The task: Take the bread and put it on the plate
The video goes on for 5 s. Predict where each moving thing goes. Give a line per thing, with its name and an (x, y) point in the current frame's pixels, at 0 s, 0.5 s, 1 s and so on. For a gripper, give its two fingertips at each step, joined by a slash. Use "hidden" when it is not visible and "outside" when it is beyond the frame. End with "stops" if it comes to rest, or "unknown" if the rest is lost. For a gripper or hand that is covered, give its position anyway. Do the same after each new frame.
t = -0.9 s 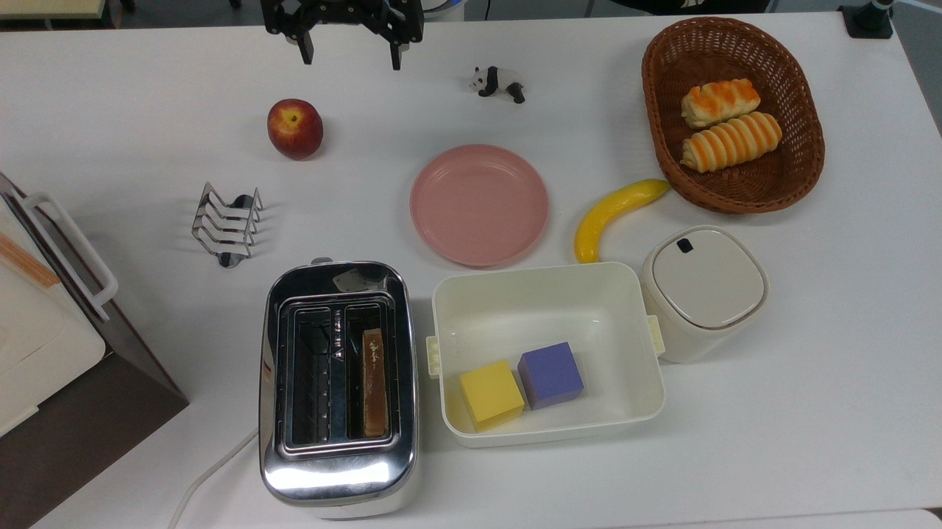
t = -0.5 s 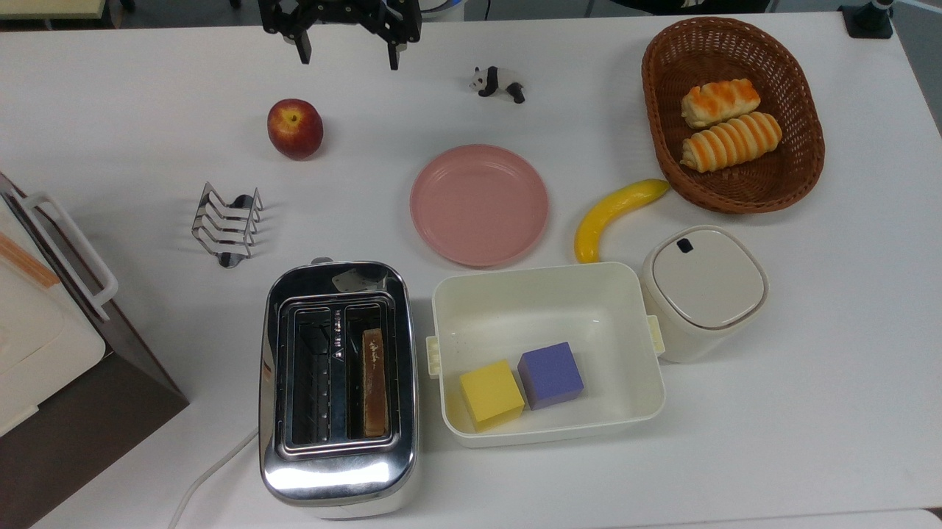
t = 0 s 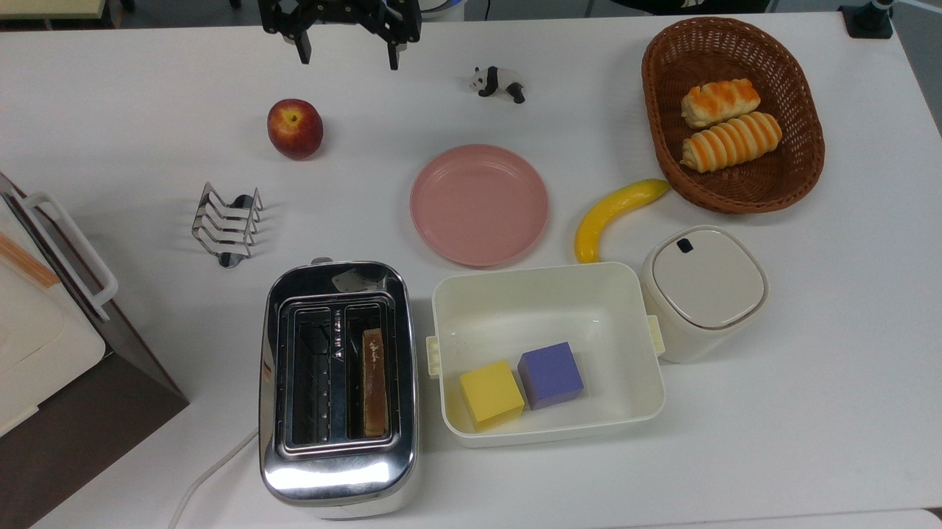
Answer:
gripper: (311, 59)/(392, 65) (312, 62)/(392, 67) (314, 64)/(394, 69) (315, 67)/(395, 72) (312, 96)/(394, 102) (301, 160)/(392, 165) (322, 255)/(413, 258) (333, 317)/(415, 320) (340, 341)/(411, 344) (356, 353)/(382, 355) (361, 353)/(368, 353)

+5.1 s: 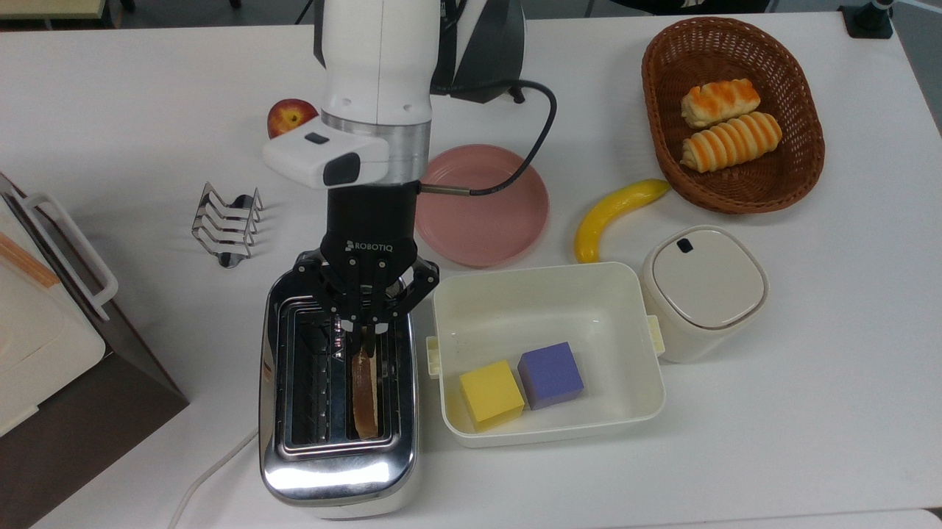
slice of bread: (368, 379) (344, 346) (340, 270) (387, 180) (431, 130) (461, 147) (483, 164) (499, 178) (503, 194) (486, 204) (478, 207)
gripper: (360, 352)/(366, 353) (326, 278)/(334, 279) (318, 218)/(326, 219) (386, 109)/(393, 109) (410, 115)/(416, 114) (448, 139)/(453, 138) (471, 159)/(475, 158) (482, 168)/(487, 168) (480, 184)/(511, 182) (441, 175)/(509, 170) (397, 153)/(472, 155)

